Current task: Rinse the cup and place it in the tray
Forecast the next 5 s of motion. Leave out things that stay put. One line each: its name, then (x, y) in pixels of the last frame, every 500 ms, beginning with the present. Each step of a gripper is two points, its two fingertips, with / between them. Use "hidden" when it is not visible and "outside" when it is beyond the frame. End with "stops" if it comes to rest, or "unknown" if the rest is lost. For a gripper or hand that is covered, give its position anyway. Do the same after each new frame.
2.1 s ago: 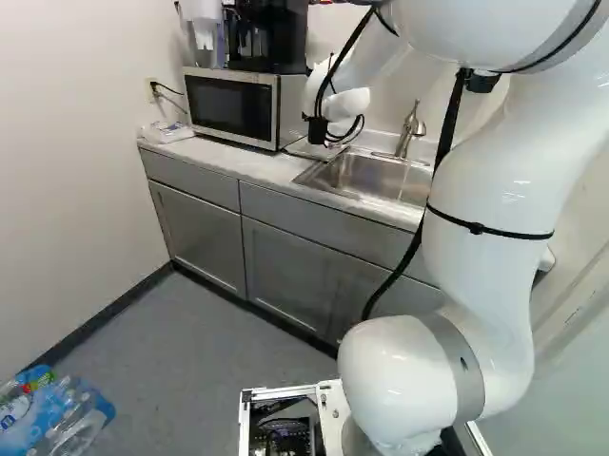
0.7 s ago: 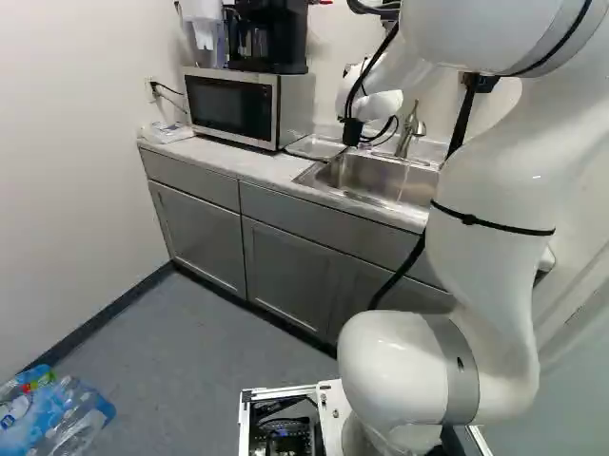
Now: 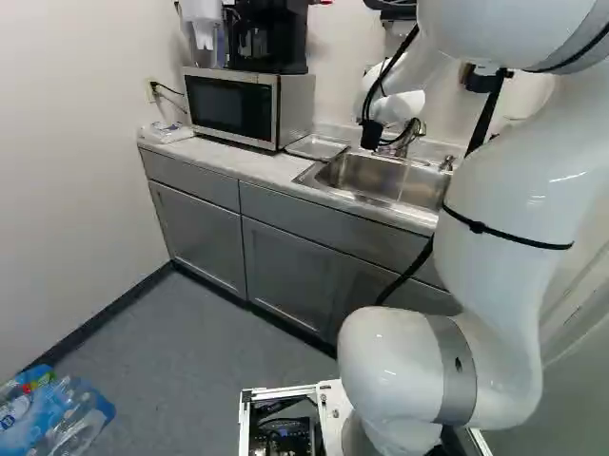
small pink cup: (384, 135) (384, 139) (384, 147) (385, 157) (387, 166) (386, 173) (391, 176) (398, 178) (409, 179) stops
robot gripper: (373, 121)/(398, 123) (373, 125)/(398, 127) (373, 133)/(398, 136) (374, 143)/(399, 145) (375, 152)/(400, 155) (374, 159)/(399, 162) (379, 162)/(404, 165) (387, 164)/(412, 166) (397, 164)/(422, 167) stops

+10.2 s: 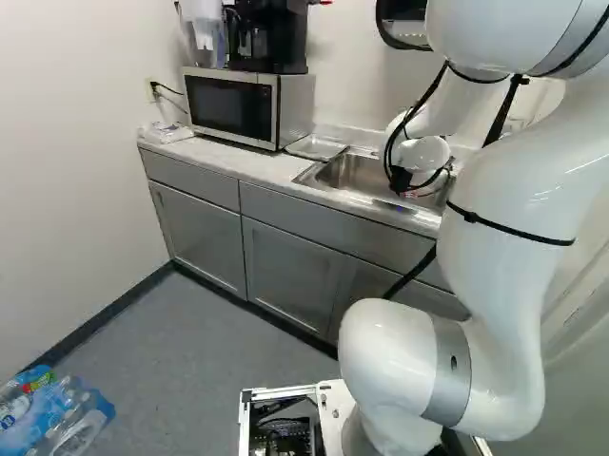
small pink cup: (410, 179) (410, 179) (410, 179) (410, 179) (406, 179) (395, 178) (383, 170) (371, 160) (373, 152) (374, 145) (375, 139)
robot gripper: (399, 164)/(423, 167) (399, 164)/(423, 167) (399, 164)/(423, 167) (399, 164)/(423, 167) (394, 164)/(419, 167) (383, 164)/(408, 166) (371, 155)/(396, 158) (360, 145)/(384, 148) (361, 138)/(386, 141) (363, 131)/(387, 134) (364, 124)/(389, 127)

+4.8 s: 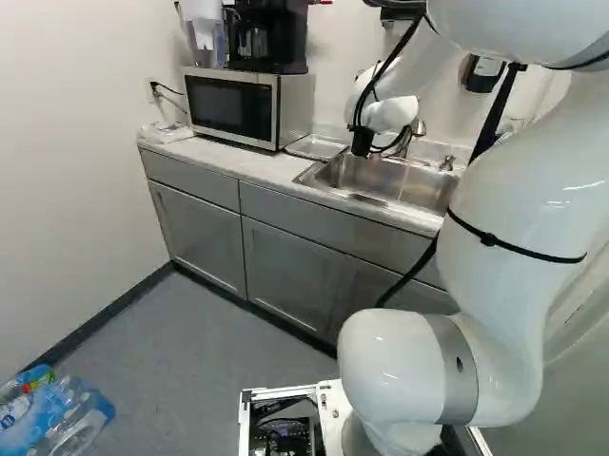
small pink cup: (375, 141) (376, 136) (373, 133) (368, 132) (364, 131) (360, 128) (358, 124) (357, 117) (357, 111) stops
robot gripper: (364, 126)/(388, 129) (364, 122)/(389, 124) (364, 118)/(387, 124) (362, 116)/(384, 126) (361, 114)/(380, 128) (362, 112)/(377, 130) (364, 109)/(374, 130) (368, 106)/(369, 129) (373, 105)/(365, 127) stops

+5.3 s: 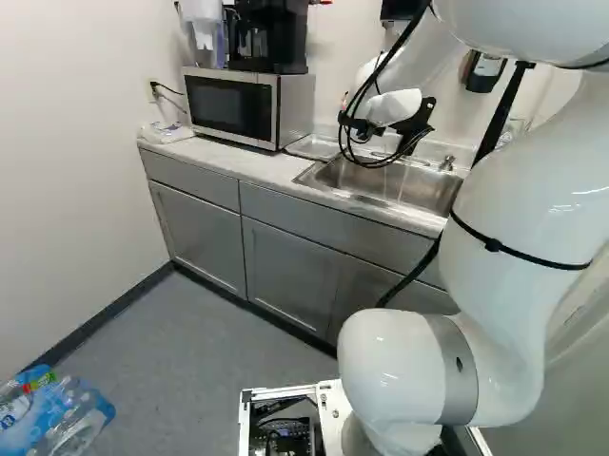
small pink cup: (359, 106) (361, 104) (359, 108) (358, 112) (357, 117) (358, 123) (360, 128) (364, 130) (369, 132) (373, 133) (374, 133)
robot gripper: (376, 105)/(363, 124) (379, 105)/(361, 122) (376, 105)/(363, 124) (373, 105)/(365, 126) (369, 106)/(369, 129) (364, 109)/(374, 130) (361, 112)/(378, 130) (361, 114)/(381, 128) (362, 117)/(384, 126) (363, 119)/(387, 123) (363, 119)/(388, 122)

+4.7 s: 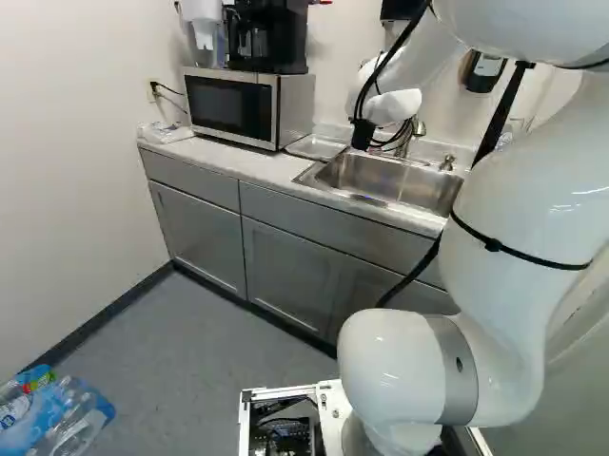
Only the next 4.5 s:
small pink cup: (375, 134) (374, 133) (371, 130) (358, 124) (346, 125) (339, 131) (336, 137) stops
robot gripper: (364, 120)/(388, 123) (362, 119)/(387, 121) (359, 116)/(384, 118) (347, 109)/(372, 112) (335, 111)/(360, 114) (328, 117)/(352, 120) (324, 123)/(348, 126) (322, 128)/(344, 131) (318, 125)/(347, 128) (315, 121)/(350, 124)

